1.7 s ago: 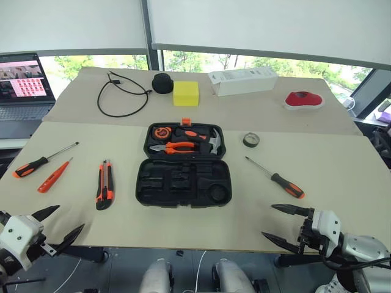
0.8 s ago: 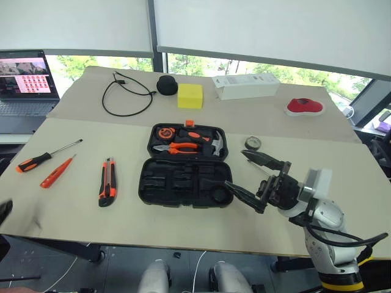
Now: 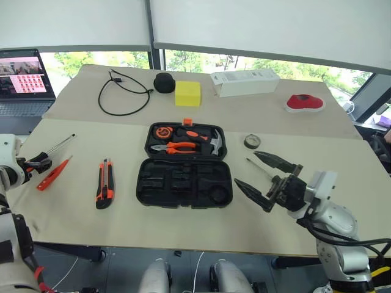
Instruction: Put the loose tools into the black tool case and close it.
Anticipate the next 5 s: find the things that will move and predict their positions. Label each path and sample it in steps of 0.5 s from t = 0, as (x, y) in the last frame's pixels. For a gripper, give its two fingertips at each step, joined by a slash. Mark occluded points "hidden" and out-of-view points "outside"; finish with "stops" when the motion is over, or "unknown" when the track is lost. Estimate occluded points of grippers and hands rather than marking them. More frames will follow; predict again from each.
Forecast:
black and orange screwdriver: (42, 156) (46, 156) (50, 157) (47, 154) (45, 151) (104, 133) (173, 163) (173, 163) (174, 165) stops
orange voltage tester pen: (53, 175) (56, 173) (57, 173) (57, 173) (57, 173) (58, 173) (58, 173) (58, 173) (61, 172) stops
orange and black utility knife: (104, 184) (107, 183) (108, 183) (108, 183) (108, 183) (109, 183) (108, 183) (108, 183) (110, 183) stops
left gripper: (46, 155)/(52, 161) (44, 152)/(50, 154) (27, 148)/(47, 146) (37, 150)/(49, 150) (46, 153)/(52, 154) (104, 130)/(107, 137) (165, 164)/(166, 169) (167, 163)/(167, 168) (171, 165)/(171, 170) (175, 165)/(175, 169) (180, 165)/(180, 168)
right gripper: (254, 153)/(234, 179) (258, 154)/(238, 180) (261, 154)/(241, 180) (264, 154)/(243, 179) (267, 153)/(245, 177) (276, 157)/(256, 184) (280, 164)/(262, 193) (277, 167)/(260, 195) (274, 166)/(257, 194) stops

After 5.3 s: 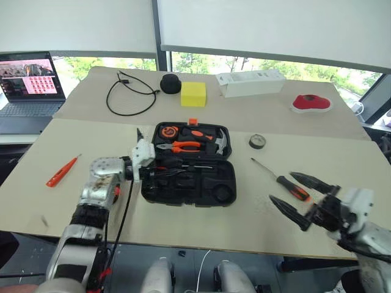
black and orange screwdriver: (177, 166) (175, 167) (175, 167) (175, 167) (169, 168) stops
black and orange screwdriver: (284, 182) (281, 181) (281, 181) (280, 178) (222, 162) (200, 175) (199, 172) (197, 174) stops
orange voltage tester pen: (62, 172) (60, 176) (60, 176) (58, 177) (51, 182) (56, 177) (56, 177) (54, 178) stops
orange and black utility knife: (112, 183) (110, 185) (110, 185) (108, 186) (102, 189) stops
black tape roll: (257, 142) (254, 142) (254, 142) (254, 142) (247, 139) (254, 140) stops
black tool case: (190, 165) (187, 166) (187, 166) (186, 166) (181, 167) stops
left gripper: (183, 162)/(186, 170) (125, 194)/(133, 223) (130, 194)/(139, 224) (137, 196)/(147, 228) (133, 190)/(147, 219) (126, 190)/(142, 217) (123, 189)/(141, 214) (120, 188)/(138, 212) (118, 191)/(136, 214) (115, 193)/(134, 216) (50, 212)/(80, 221)
right gripper: (290, 173)/(269, 195) (346, 226)/(320, 240) (305, 172)/(290, 191) (294, 179)/(286, 189) (236, 161)/(233, 172) (215, 168)/(216, 179) (213, 166)/(213, 178) (208, 157)/(210, 179) (198, 165)/(198, 177) (190, 173)/(189, 176) (217, 155)/(215, 174)

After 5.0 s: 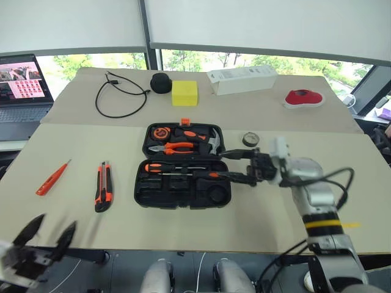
orange voltage tester pen: (53, 179) (54, 177) (50, 179) (55, 175) (93, 169) (164, 179) stops
left gripper: (45, 214)/(76, 221) (1, 220)/(26, 221) (24, 177)/(50, 176) (53, 174)/(64, 175) (91, 168)/(95, 171) (160, 176)/(162, 182) (164, 175)/(166, 180) (166, 174)/(168, 179) (169, 162)/(170, 167) (174, 172)/(175, 174) (168, 171)/(170, 174)
right gripper: (219, 154)/(216, 174) (241, 161)/(233, 190) (234, 139)/(223, 172) (233, 144)/(221, 176) (240, 153)/(231, 185) (250, 161)/(243, 194) (249, 164)/(241, 196) (249, 164)/(241, 196) (248, 168)/(240, 199) stops

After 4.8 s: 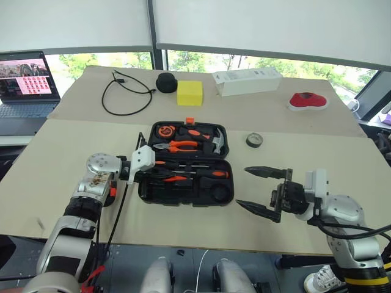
orange and black utility knife: (108, 183) (104, 184) (108, 183) (108, 183) (108, 183) (116, 169) (152, 175) (174, 187) (175, 190) (176, 193) (178, 193)
left gripper: (173, 173)/(175, 176) (162, 168)/(164, 172) (26, 192)/(57, 200) (61, 191)/(85, 194) (96, 191)/(113, 187) (110, 170)/(125, 173) (145, 172)/(153, 183) (169, 176)/(171, 187) (176, 168)/(176, 176) (179, 163)/(177, 172) (180, 190)/(181, 192)
right gripper: (244, 169)/(235, 200) (247, 166)/(238, 197) (258, 174)/(250, 205) (247, 165)/(240, 199) (235, 156)/(229, 193) (238, 158)/(231, 194) (255, 168)/(249, 202) (261, 174)/(256, 206) (255, 174)/(251, 207) (251, 173)/(247, 205) (246, 172)/(241, 203)

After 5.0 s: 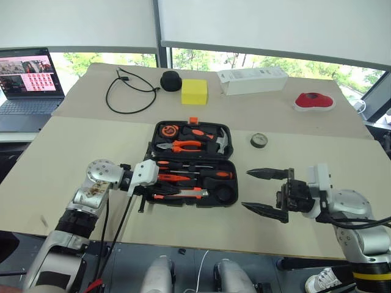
black and orange screwdriver: (178, 165) (178, 166) (176, 167) (172, 167) (172, 167) (171, 167) stops
black and orange screwdriver: (203, 174) (203, 174) (201, 174) (198, 174) (198, 175) (196, 174) stops
orange voltage tester pen: (172, 178) (172, 178) (169, 179) (166, 180) (165, 181) (164, 180) stops
orange and black utility knife: (178, 193) (177, 194) (175, 194) (172, 195) stops
black tape roll: (259, 140) (258, 142) (254, 141) (251, 139) (252, 138) (249, 139) (246, 140) (244, 141) (244, 143) (245, 147) (245, 151)
black tool case: (191, 164) (190, 165) (188, 166) (185, 166) (184, 166) stops
left gripper: (180, 190)/(181, 192) (176, 181)/(177, 183) (156, 163)/(161, 171) (134, 146)/(145, 166) (145, 153)/(154, 176) (146, 156)/(155, 179) (147, 159)/(156, 183) (147, 160)/(157, 184) (147, 160)/(157, 184) (147, 162)/(157, 186) (146, 164)/(157, 187)
right gripper: (246, 172)/(241, 203) (263, 168)/(253, 194) (285, 164)/(270, 184) (284, 152)/(269, 169) (252, 140)/(243, 158) (250, 136)/(241, 154) (248, 133)/(240, 150) (243, 133)/(236, 150) (237, 137)/(231, 153) (239, 143)/(233, 159) (240, 148)/(236, 164)

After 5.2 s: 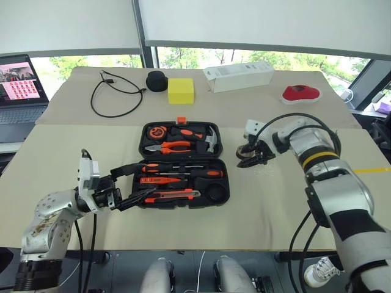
black and orange screwdriver: (169, 167) (169, 167) (173, 166) (175, 166) (176, 168) (177, 170) (181, 175) (188, 184) stops
black and orange screwdriver: (194, 174) (194, 174) (198, 173) (200, 173) (201, 175) (202, 177) (207, 184) (215, 193) (213, 192) (214, 192) (211, 190)
orange voltage tester pen: (162, 180) (162, 180) (166, 178) (169, 178) (169, 180) (170, 182) (174, 189) (180, 198) stops
orange and black utility knife: (169, 195) (169, 195) (173, 193) (175, 193) (176, 196) (177, 198) (180, 206) (188, 216) (187, 216) (188, 216) (187, 212)
black tape roll: (246, 152) (238, 148) (217, 190) (222, 189) (222, 194) (223, 197) (229, 206) (239, 216) (237, 215) (238, 215) (236, 211)
black tool case: (181, 165) (181, 165) (185, 164) (188, 164) (188, 166) (189, 168) (194, 174) (202, 183) (200, 183) (201, 183) (199, 180)
left gripper: (146, 165)/(157, 188) (151, 185)/(155, 215) (151, 178)/(158, 208) (156, 176)/(164, 204) (153, 171)/(159, 190) (152, 164)/(155, 173) (155, 164)/(156, 166) (158, 168)/(162, 172) (147, 151)/(159, 160) (167, 157)/(169, 159) (162, 157)/(164, 161)
right gripper: (241, 150)/(237, 166) (236, 149)/(233, 156) (218, 193)/(213, 202) (222, 191)/(219, 201) (223, 179)/(223, 192) (227, 170)/(227, 178) (234, 169)/(234, 173) (246, 171)/(243, 177) (253, 156)/(243, 164) (237, 160)/(235, 164) (236, 158)/(235, 161)

